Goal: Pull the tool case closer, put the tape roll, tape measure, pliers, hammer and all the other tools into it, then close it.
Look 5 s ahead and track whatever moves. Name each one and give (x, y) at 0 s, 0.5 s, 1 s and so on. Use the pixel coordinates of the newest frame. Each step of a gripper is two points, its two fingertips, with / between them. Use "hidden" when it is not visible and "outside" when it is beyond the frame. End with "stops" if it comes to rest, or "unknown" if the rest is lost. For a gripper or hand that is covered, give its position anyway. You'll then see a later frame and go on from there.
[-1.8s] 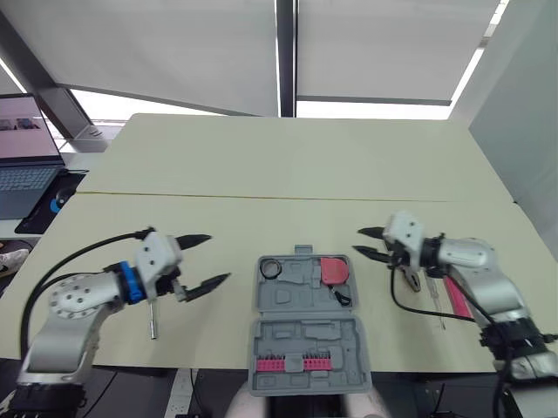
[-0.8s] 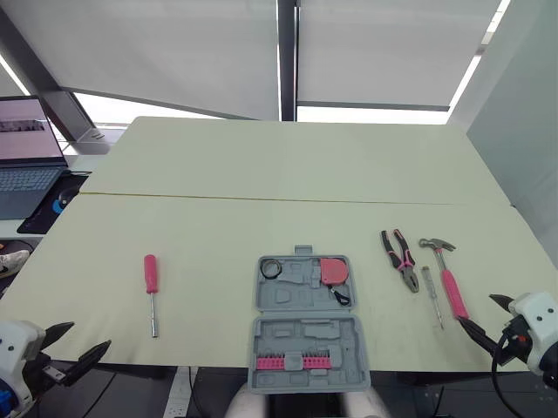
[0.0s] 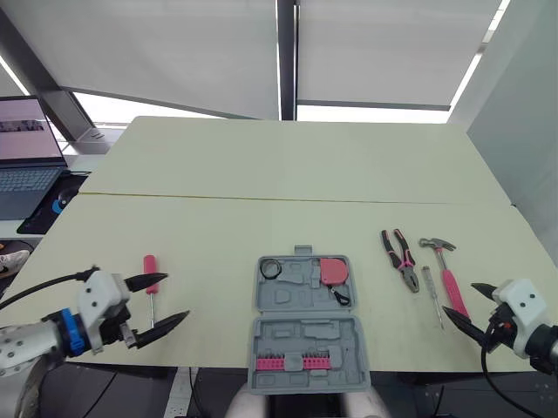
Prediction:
pink and black pliers: (402, 259) (402, 259) (402, 259) (402, 259) (392, 253) (362, 239) (315, 268) (293, 285) (292, 289) stops
left gripper: (168, 275)/(190, 311) (232, 270)/(246, 314) (296, 264)/(302, 318) (296, 268)/(301, 322) (271, 259)/(277, 311) (234, 273)/(240, 323) (214, 285)/(217, 335) (219, 284)/(224, 333) (225, 282)/(231, 330) (231, 284)/(237, 332) (234, 281)/(240, 329)
right gripper: (471, 285)/(442, 306) (442, 279)/(415, 291) (413, 273)/(388, 277) (410, 271)/(395, 273) (402, 264)/(394, 266) (379, 243)/(374, 253) (337, 259)/(337, 274) (313, 273)/(312, 288) (311, 278)/(309, 291) (307, 275)/(306, 290) (301, 257)/(301, 280)

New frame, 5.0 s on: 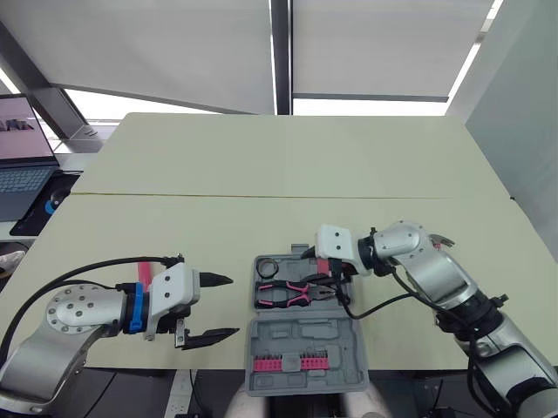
grey tool case: (307, 323) (307, 323) (307, 323) (307, 323) (307, 323) (306, 314) (304, 303) (303, 293) (300, 289) stops
pink and black pliers: (292, 293) (292, 293) (292, 293) (292, 293) (292, 293) (292, 286) (292, 277) (292, 268) (292, 265) stops
black tape roll: (269, 268) (269, 268) (269, 268) (269, 268) (269, 268) (269, 261) (269, 253) (269, 244) stops
pink tape measure: (333, 271) hidden hidden (333, 271) (333, 271) (332, 264) (331, 255) (330, 246) stops
left gripper: (234, 281)/(240, 329) (232, 281)/(240, 328) (227, 291)/(233, 327) (219, 305)/(223, 324) (237, 316)/(237, 321) (247, 308)/(247, 311) (253, 296)/(253, 298) (260, 284)/(260, 286) (261, 278)/(260, 280) (254, 276)/(253, 277) (207, 272)/(212, 276)
right gripper: (301, 257)/(301, 280) (281, 278)/(281, 285) (306, 280)/(306, 283) (356, 276)/(356, 279) (367, 304)/(367, 307) (360, 304)/(360, 306) (351, 293)/(351, 296) (343, 283)/(343, 286) (340, 281)/(340, 284) (344, 280)/(344, 282) (379, 277)/(377, 282)

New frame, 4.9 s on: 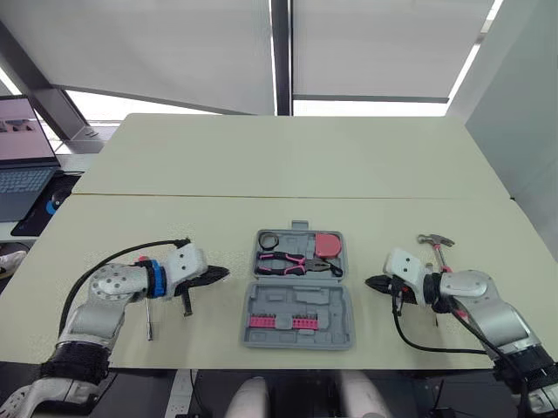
clear tester screwdriver: (433, 294) (433, 294) (433, 294) (433, 294) (433, 294) (433, 294) (432, 294) (419, 286) (398, 273) (378, 260) (341, 269)
left gripper: (229, 270)/(229, 273) (118, 279)/(145, 292) (62, 303)/(99, 322) (68, 294)/(105, 315) (88, 308)/(119, 335) (210, 281)/(218, 328) (267, 271)/(264, 326) (259, 272)/(257, 324) (236, 272)/(238, 322) (213, 272)/(219, 320) (209, 271)/(217, 319)
right gripper: (365, 280)/(365, 282) (434, 266)/(422, 279) (486, 277)/(459, 301) (494, 274)/(461, 295) (500, 287)/(465, 308) (463, 295)/(429, 306) (442, 295)/(417, 297) (424, 283)/(408, 285) (401, 269)/(391, 273) (379, 255)/(373, 262) (341, 265)/(337, 271)

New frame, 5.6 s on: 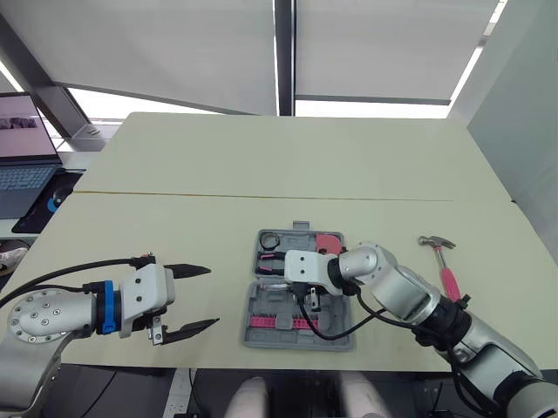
left gripper: (211, 271)/(220, 319) (212, 272)/(221, 320) (214, 273)/(222, 321) (217, 274)/(224, 322) (219, 274)/(228, 321) (177, 262)/(197, 300) (101, 287)/(136, 305) (59, 329)/(99, 336) (96, 306)/(128, 326) (210, 260)/(225, 304) (253, 250)/(262, 303)
right gripper: (291, 283)/(289, 288) (291, 282)/(288, 289) (291, 281)/(288, 289) (290, 282)/(287, 289) (288, 285)/(286, 289) (325, 260)/(324, 263) (426, 262)/(411, 271) (510, 298)/(476, 315) (507, 281)/(476, 297) (455, 248)/(433, 257) (445, 257)/(434, 262)

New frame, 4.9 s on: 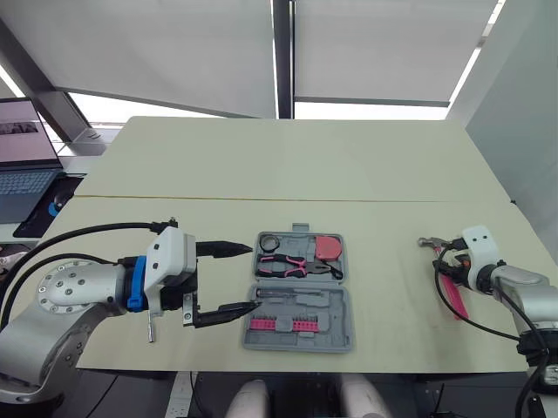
pink-handled hammer: (446, 274) (444, 277) (426, 285) (401, 299) (392, 301) (386, 300) (380, 297) (378, 296) (378, 296) (378, 296) (393, 287)
left gripper: (253, 250)/(262, 303) (255, 249)/(264, 302) (255, 250)/(265, 301) (253, 256)/(262, 308) (252, 259)/(261, 311) (252, 266)/(259, 320) (256, 269)/(261, 325) (259, 275)/(266, 332) (268, 274)/(274, 331) (270, 276)/(278, 332) (271, 275)/(280, 331)
right gripper: (446, 256)/(433, 262) (441, 261)/(432, 264) (423, 268)/(414, 271) (398, 282)/(389, 285) (390, 285)/(380, 288) (385, 283)/(374, 287) (381, 275)/(366, 276) (386, 249)/(379, 285) (383, 266)/(372, 270) (381, 271)/(371, 271) (399, 268)/(390, 270)

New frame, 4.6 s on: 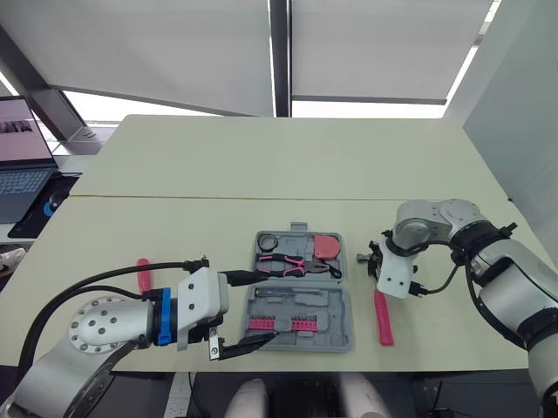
pink-handled hammer: (378, 296) (397, 285) (416, 273) (427, 267) (406, 275) (382, 265) (382, 265) (382, 265) (385, 265) (390, 265) (378, 280)
left gripper: (270, 276)/(279, 333) (271, 275)/(280, 330) (272, 273)/(280, 328) (273, 271)/(281, 325) (275, 264)/(287, 316) (286, 258)/(297, 312) (273, 263)/(285, 315) (262, 267)/(273, 319) (254, 256)/(265, 307) (244, 245)/(256, 294) (207, 270)/(213, 319)
right gripper: (381, 272)/(371, 272) (403, 268)/(395, 269) (425, 264)/(420, 267) (438, 267)/(433, 272) (417, 284)/(409, 291) (392, 272)/(382, 277) (393, 269)/(376, 273) (394, 267)/(372, 270) (395, 267)/(381, 271) (398, 267)/(391, 272) (385, 277)/(384, 284)

